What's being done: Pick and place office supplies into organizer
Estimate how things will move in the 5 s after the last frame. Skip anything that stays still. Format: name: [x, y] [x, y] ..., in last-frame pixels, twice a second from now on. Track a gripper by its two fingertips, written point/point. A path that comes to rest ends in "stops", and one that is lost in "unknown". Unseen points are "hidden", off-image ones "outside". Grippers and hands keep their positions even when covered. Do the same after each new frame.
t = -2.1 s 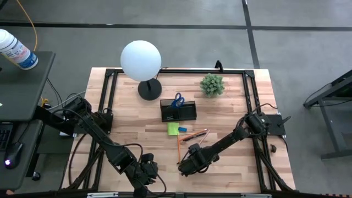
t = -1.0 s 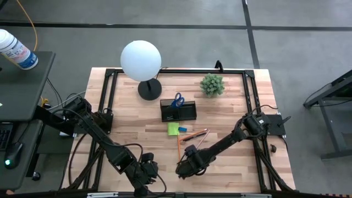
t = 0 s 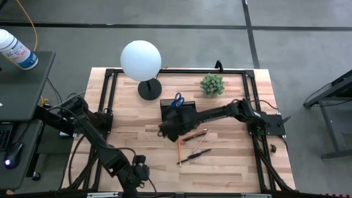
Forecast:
robot's left gripper: [145, 180]/[144, 183] [141, 178]/[141, 180] [134, 183]/[134, 186] [135, 185]/[134, 187] [135, 185]/[134, 187] [135, 185]/[134, 187] [136, 183]/[135, 186] [138, 181]/[138, 184] [136, 180]/[136, 182] [129, 179]/[129, 181] [132, 177]/[131, 180]
robot's right gripper: [181, 123]/[181, 123] [171, 116]/[171, 116] [172, 115]/[172, 115] [171, 114]/[171, 114] [171, 114]/[171, 114] [170, 116]/[171, 112] [176, 122]/[176, 119] [189, 140]/[190, 136] [185, 148]/[188, 145] [178, 149]/[182, 147] [176, 152]/[182, 151]

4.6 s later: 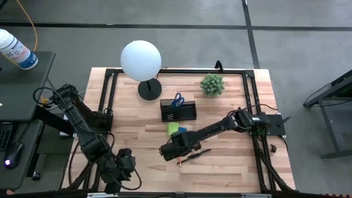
orange pencil: [179, 151] [179, 151] [179, 151] [179, 151] [180, 150] [180, 150] [174, 134] [164, 108] [154, 101] hidden [151, 103]
robot's left gripper: [130, 178]/[129, 181] [132, 177]/[131, 179] [132, 177]/[131, 179] [132, 177]/[131, 180] [132, 177]/[131, 179] [133, 176]/[132, 179] [133, 176]/[132, 178] [131, 169]/[130, 172] [135, 158]/[135, 161] stops
robot's right gripper: [178, 152]/[183, 150] [176, 151]/[182, 150] [177, 151]/[183, 149] [177, 149]/[181, 148] [179, 147]/[179, 147] [180, 149]/[180, 149] [176, 129]/[176, 129] [164, 107]/[164, 107] [148, 98]/[148, 98] [148, 100]/[148, 100] [151, 101]/[151, 101]

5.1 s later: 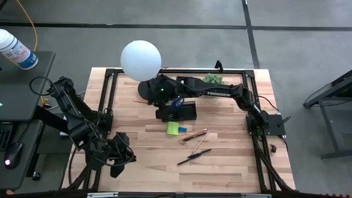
orange pencil: [151, 103] [144, 98] [152, 98] [166, 96] [170, 93] [166, 94] [162, 95] [161, 97] [162, 99] stops
robot's left gripper: [136, 158]/[136, 161] [136, 159]/[137, 161] [137, 158]/[137, 160] [138, 156]/[138, 158] [141, 153]/[142, 155] stops
robot's right gripper: [149, 103]/[149, 103] [141, 97]/[141, 97] [150, 100]/[150, 100] [168, 93]/[168, 93] [172, 91]/[172, 91] [166, 92]/[166, 92] [161, 93]/[161, 93] [160, 95]/[160, 95] [161, 98]/[161, 98] [161, 100]/[161, 97] [160, 99]/[160, 95]

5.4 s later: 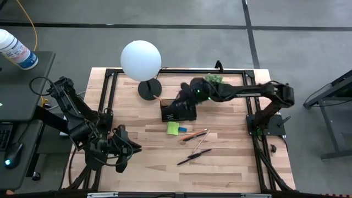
robot's left gripper: [142, 147]/[142, 150] [141, 141]/[141, 144] [144, 138]/[144, 141] [145, 140]/[145, 142] [153, 136]/[154, 138] [158, 132]/[158, 134] stops
robot's right gripper: [172, 109]/[172, 105] [194, 135]/[195, 132] [199, 146]/[200, 143] [204, 146]/[204, 141] [209, 145]/[206, 141] [203, 145]/[200, 142] [201, 147]/[198, 144] [200, 146]/[199, 145] [200, 146]/[198, 144] [200, 145]/[200, 144] [198, 143]/[198, 143]

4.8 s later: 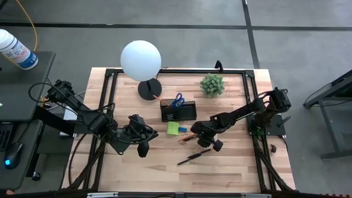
robot's left gripper: [158, 133]/[159, 135] [158, 133]/[159, 135] [158, 133]/[159, 135] [158, 134]/[159, 136] [155, 138]/[156, 140] [147, 150]/[147, 152] [137, 155]/[137, 157] stops
robot's right gripper: [200, 144]/[200, 144] [196, 144]/[196, 144] [193, 148]/[193, 148] [190, 151]/[187, 148] [188, 149]/[186, 146] [190, 147]/[187, 145] [191, 149]/[188, 147] [192, 149]/[189, 146] [190, 151]/[188, 148] [190, 151]/[188, 150] [191, 152]/[190, 150]

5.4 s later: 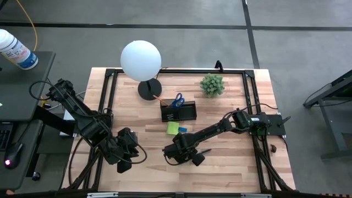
robot's left gripper: [138, 154]/[138, 156] [138, 154]/[138, 156] [139, 153]/[139, 155] [139, 153]/[139, 155] [139, 152]/[139, 155] [138, 151]/[139, 154] [142, 149]/[142, 151] [150, 151]/[150, 153] [172, 144]/[173, 147] [186, 148]/[186, 150] [186, 147]/[187, 149]
robot's right gripper: [192, 152]/[190, 150] [192, 151]/[190, 149] [193, 150]/[191, 148] [191, 150]/[191, 150] [190, 147]/[190, 147] [187, 147]/[187, 147] [194, 144]/[194, 144] [204, 140]/[204, 140] [219, 136]/[219, 136] [220, 130]/[220, 130] [216, 129]/[216, 129]

